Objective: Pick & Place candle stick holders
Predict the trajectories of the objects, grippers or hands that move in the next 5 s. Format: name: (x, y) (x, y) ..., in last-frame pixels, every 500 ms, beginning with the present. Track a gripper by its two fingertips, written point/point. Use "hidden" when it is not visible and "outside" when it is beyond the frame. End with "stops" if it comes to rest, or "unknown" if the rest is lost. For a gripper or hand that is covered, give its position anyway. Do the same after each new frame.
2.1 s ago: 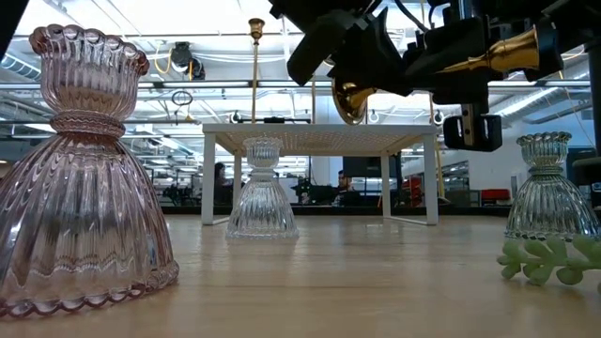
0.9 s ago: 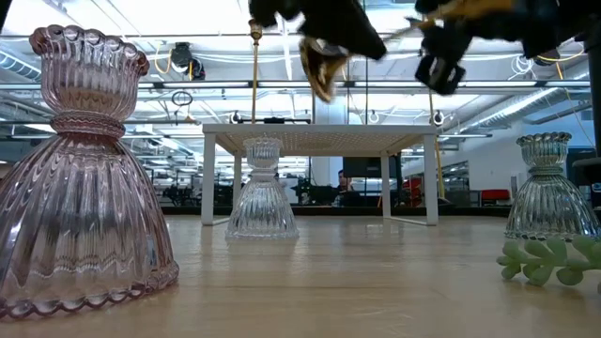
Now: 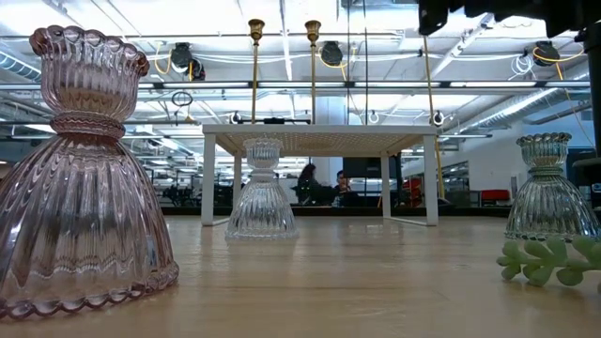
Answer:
short gold candlestick holder: hidden (324, 15) (331, 15) (335, 17) (345, 25) (358, 35) (370, 46) (368, 72) (362, 101) stops
robot's left gripper: outside (327, 15)/(328, 14) (343, 15)/(344, 14) (344, 22)/(344, 21) (343, 20)/(344, 19) (341, 33)/(345, 26) (330, 43)/(341, 27) (282, 8)/outside (273, 25)/(281, 18) (272, 29)/(279, 22) (263, 46)/(270, 40)
robot's right gripper: outside outside outside/(354, 6) outside outside outside (359, 18)/(359, 19) (373, 62)/(374, 62) (359, 95)/(359, 95) (359, 96)/(361, 97) (362, 100)/(367, 103)

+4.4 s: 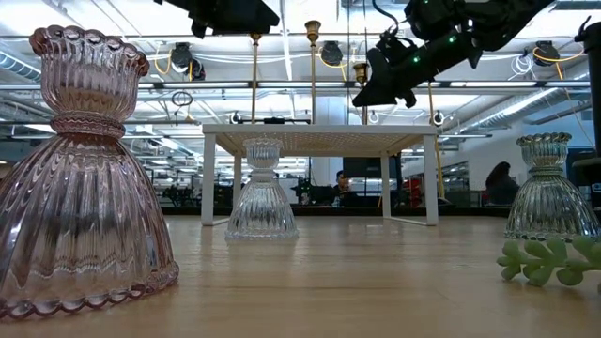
clear glass candle holder: (262, 190) (262, 190) (262, 190) (262, 190) (262, 190) (262, 190) (264, 190) (269, 182) (279, 145) (269, 126) (259, 107)
robot's left gripper: (272, 29)/(279, 22) (267, 42)/(273, 35) (255, 59)/(256, 47) (189, 8)/outside (205, 70)/(197, 49) (234, 149)/(232, 139) (277, 167)/(277, 158) (289, 166)/(291, 160) (303, 105)/(306, 91) (280, 44)/(286, 32) (268, 92)/(276, 86)
robot's right gripper: (359, 95)/(360, 95) (360, 101)/(365, 103) (376, 87)/(382, 92) (386, 53)/(385, 67) (410, 10)/(399, 32) (413, 26)/(401, 47) (415, 31)/(403, 51) (414, 28)/(401, 48) (411, 22)/(399, 43) stops

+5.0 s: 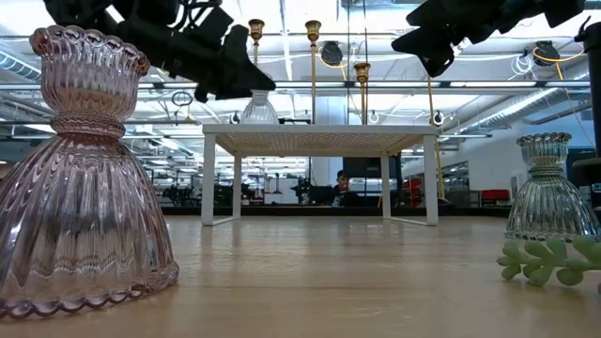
clear glass candle holder: (259, 107) (254, 93) (248, 78) (246, 75) (254, 105) (262, 111) stops
green glass candle holder: (550, 189) (550, 189) (550, 189) (550, 189) (550, 189) (550, 189) (549, 186) (540, 172) (532, 159) (477, 78) (414, 59)
robot's left gripper: (268, 92)/(276, 86) (266, 101)/(274, 98) (261, 82)/(269, 77) (249, 52)/(256, 45) (257, 85)/(266, 80) (259, 106)/(267, 102) (247, 69)/(254, 61) (238, 36)/(243, 25) stops
robot's right gripper: (410, 20)/(398, 41) (417, 39)/(405, 58) (492, 55)/(452, 76) (523, 90)/(482, 105) (529, 79)/(487, 96) (541, 101)/(496, 114) (543, 116)/(497, 128) (545, 139)/(502, 149) (528, 141)/(501, 147) (499, 17)/(473, 36) (387, 9)/(388, 18)

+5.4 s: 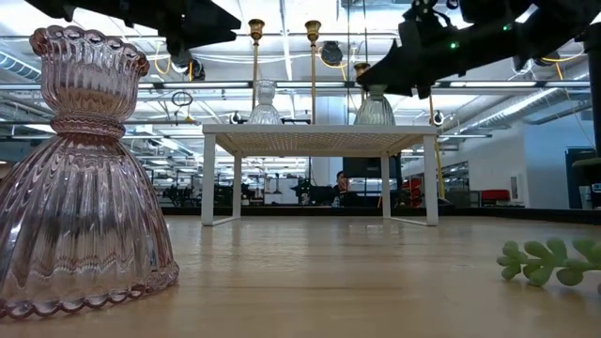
pink glass candle holder: (84, 174) (84, 174) (84, 174) (84, 174) (84, 174) (93, 174) (102, 175) (147, 176) (192, 177) (194, 177) (221, 169)
robot's left gripper: (238, 36)/(242, 25) (239, 28)/(237, 14) (203, 27)/outside (191, 49)/(142, 12) (165, 79)/(95, 35) (131, 51)/outside (127, 66)/outside (198, 107)/(117, 75) (214, 98)/(146, 57) (260, 141)/(189, 116) (273, 150)/(239, 139)
robot's right gripper: (364, 77)/(369, 82) (362, 88)/(369, 91) (360, 80)/(368, 83) (360, 55)/(369, 60) (362, 37)/(368, 42) (371, 14)/(371, 25) outside outside outside/(381, 15) outside/(373, 16) outside/(373, 15)

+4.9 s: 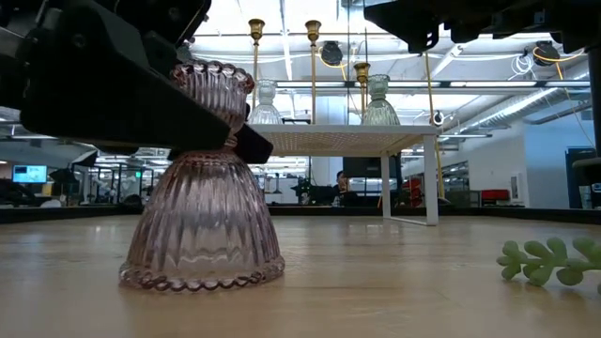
pink glass candle holder: (205, 177) (286, 139) (319, 114) (351, 90) (350, 86) (327, 97) (319, 102) (317, 105) (315, 106) (314, 106) (309, 106)
robot's left gripper: (272, 152)/(226, 138) (322, 122)/(307, 109) (377, 82)/(380, 71) (381, 84)/(392, 77) (334, 48)/(348, 42) (330, 81)/(343, 76) (324, 92)/(340, 88) (322, 90)/(335, 87) (316, 98)/(333, 95) (306, 69)/(324, 65) (257, 28)/(269, 25)
robot's right gripper: outside/(373, 15) outside/(373, 15) outside/(373, 19) (379, 18)/(373, 23) (379, 9)/(373, 14) (378, 7)/(373, 12) (378, 8)/(373, 12) (382, 29)/(374, 35) (383, 32)/(375, 40) (385, 32)/(376, 41) (401, 11)/(386, 21)

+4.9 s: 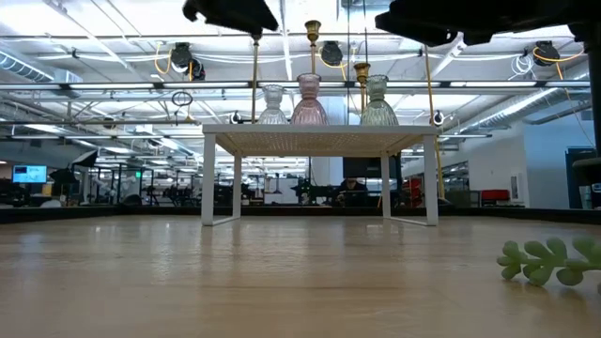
robot's left gripper: (265, 34)/(280, 31) outside (151, 10)/(151, 10) (150, 46)/(149, 45) (155, 66)/(155, 66) (154, 91)/(154, 91) stops
robot's right gripper: (398, 15)/(384, 24) outside (485, 1)/(485, 2) (504, 24)/(504, 24) (485, 89)/(484, 89) (482, 101)/(482, 101) stops

